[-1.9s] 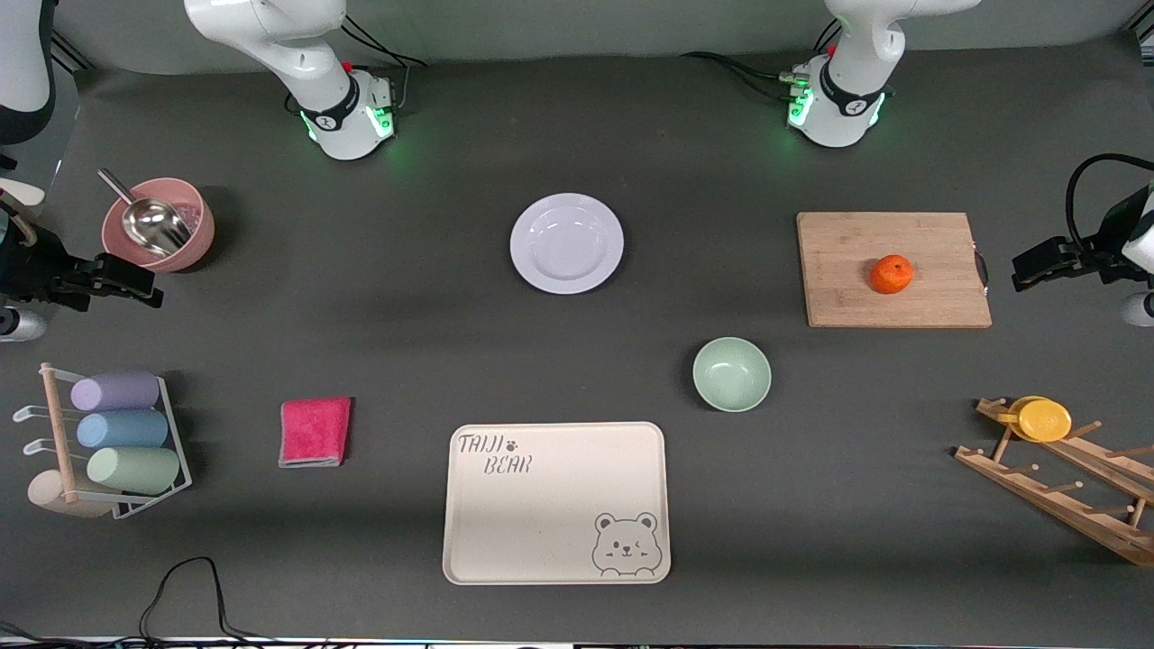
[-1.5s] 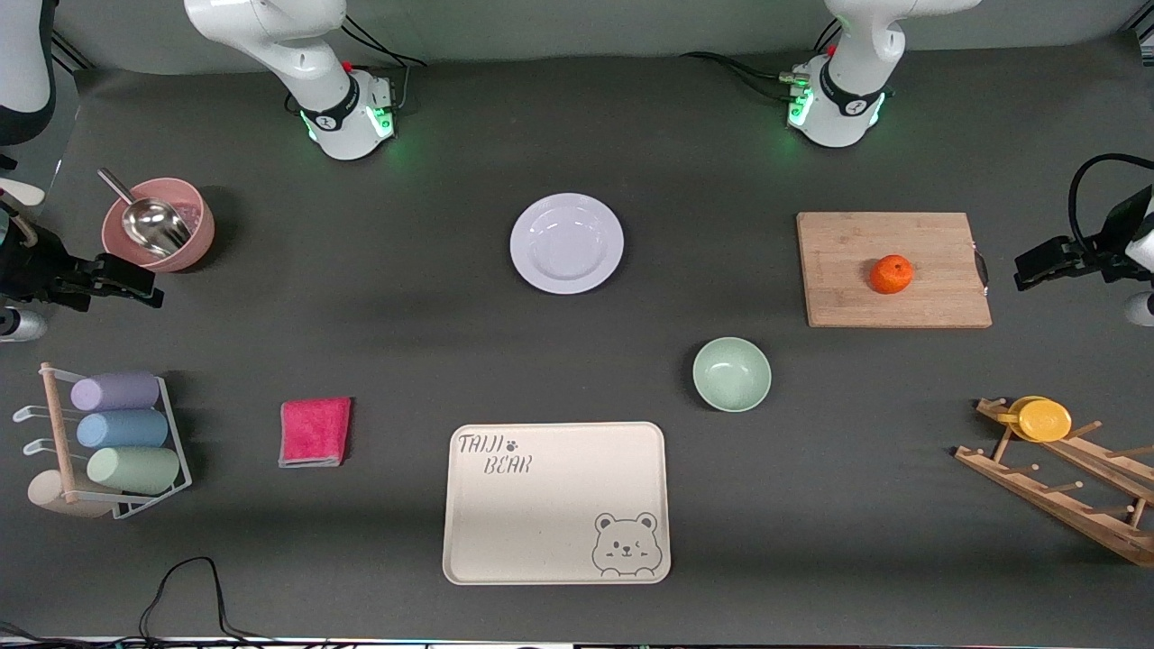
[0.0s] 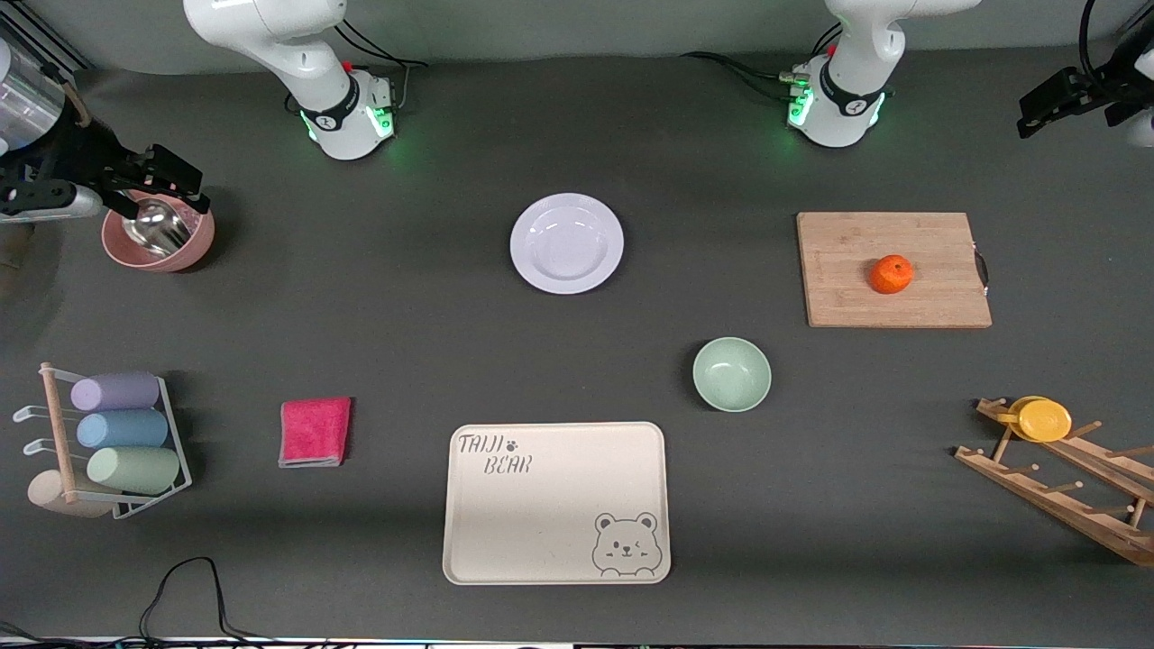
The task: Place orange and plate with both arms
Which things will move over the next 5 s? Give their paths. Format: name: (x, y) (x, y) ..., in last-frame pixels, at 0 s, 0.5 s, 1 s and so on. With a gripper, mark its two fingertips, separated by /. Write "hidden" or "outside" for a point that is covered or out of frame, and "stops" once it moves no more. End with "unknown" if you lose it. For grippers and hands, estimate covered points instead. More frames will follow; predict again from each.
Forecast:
orange: (891, 274) (891, 274) (891, 274) (891, 274) (890, 274) (889, 276) (891, 276) (898, 272) (939, 248) (977, 202) (858, 204)
robot's left gripper: (1024, 132)/(1106, 120) (965, 183)/(1034, 175) (911, 231)/(966, 225) (891, 252)/(942, 246) (876, 268)/(923, 263) (869, 275)/(915, 270) (874, 276)/(907, 272) (876, 275)/(910, 271) (917, 248)/(955, 242) (964, 194)/(1013, 189) (785, 209)/(830, 200)
robot's right gripper: (140, 214)/(205, 209) (220, 208)/(269, 199) (315, 227)/(347, 209) (383, 237)/(398, 216) (414, 254)/(421, 235) (431, 251)/(435, 235) (433, 250)/(436, 236) stops

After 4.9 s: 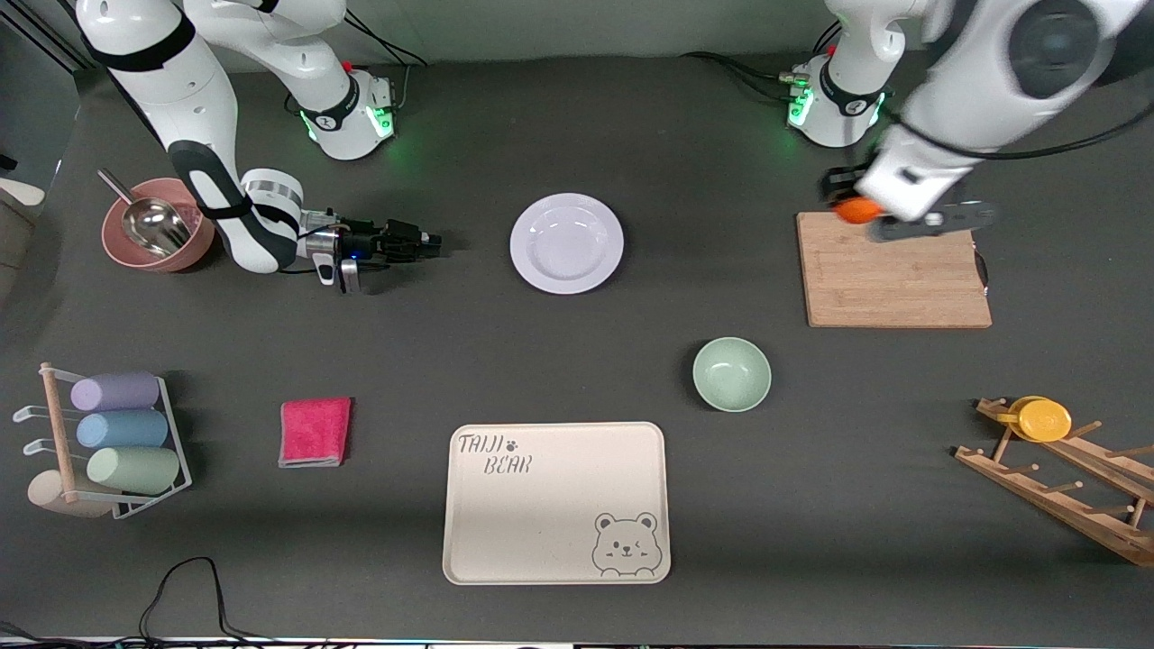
orange: (858, 204) hidden hidden hidden hidden (566, 258) stops
robot's left gripper: (828, 202)/(875, 194) (643, 221)/(683, 211) (567, 226)/(602, 216) (553, 240)/(585, 231) (550, 245)/(582, 236) (542, 245)/(586, 233) (547, 256)/(591, 242) (634, 308)/(685, 290) (800, 335)/(862, 320) (947, 305)/(1017, 290) (959, 292)/(1029, 276)
robot's right gripper: (439, 251)/(441, 241) (439, 252)/(441, 243) (439, 252)/(441, 243) (439, 252)/(441, 243) (439, 252)/(441, 243) (439, 252)/(441, 243) (441, 253)/(443, 244) (464, 257)/(466, 248) (493, 260)/(496, 250) (525, 260)/(528, 250) (529, 257)/(529, 255)

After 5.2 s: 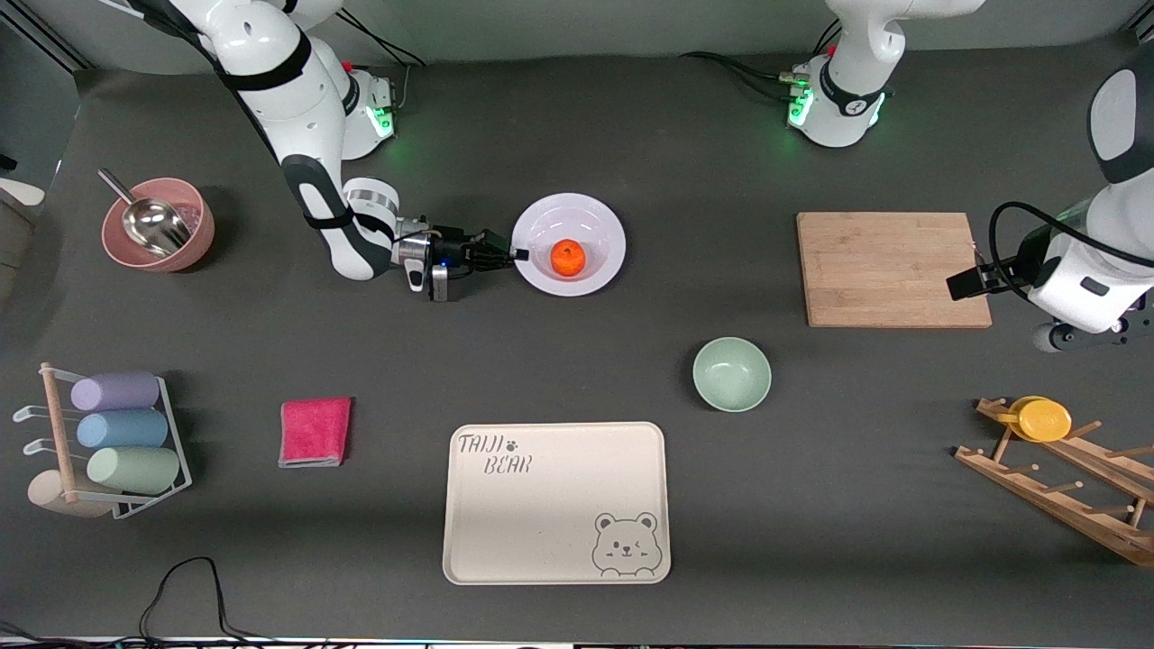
orange: (568, 258) (561, 273) (557, 255) (551, 327) (555, 430) (555, 499) (552, 499) stops
pale lavender plate: (568, 243) (562, 258) (559, 238) (552, 311) (557, 410) (559, 480) (555, 481) stops
robot's left gripper: (956, 293)/(1026, 278) (957, 292)/(1027, 277) (964, 293)/(1034, 277) (971, 293)/(1041, 276) (978, 293)/(1048, 276) (983, 294)/(1053, 275) (995, 294)/(1064, 274) (995, 294)/(1065, 274) (996, 294)/(1065, 274) (996, 294)/(1065, 274) (1004, 287)/(1075, 267)
robot's right gripper: (528, 257)/(529, 256) (520, 271)/(521, 270) (512, 256)/(512, 255) (504, 324)/(504, 323) (505, 430)/(505, 429) (505, 492)/(505, 492) (506, 492)/(506, 492) (502, 496)/(503, 496) (504, 495)/(505, 494) (500, 497)/(504, 495) (470, 496)/(478, 493)

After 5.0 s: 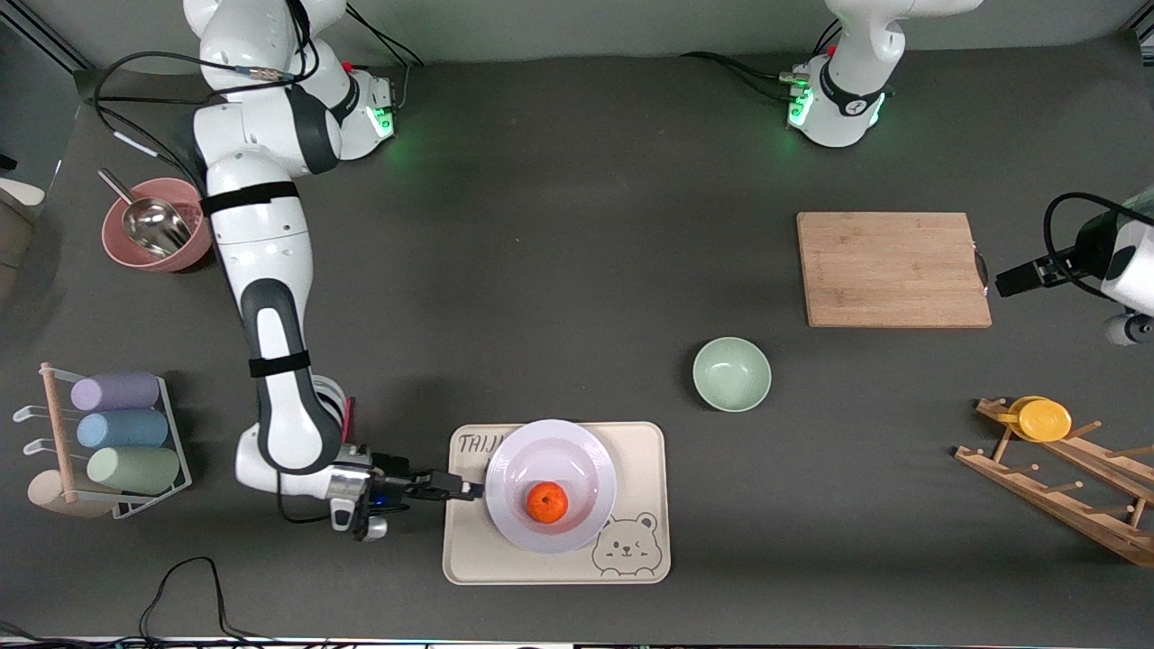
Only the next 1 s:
robot's left gripper: (1004, 288)/(1074, 268) (994, 273)/(1067, 252) (1004, 264)/(1080, 249)
robot's right gripper: (472, 496)/(480, 492) (372, 480)/(399, 468) (194, 373)/(245, 357)

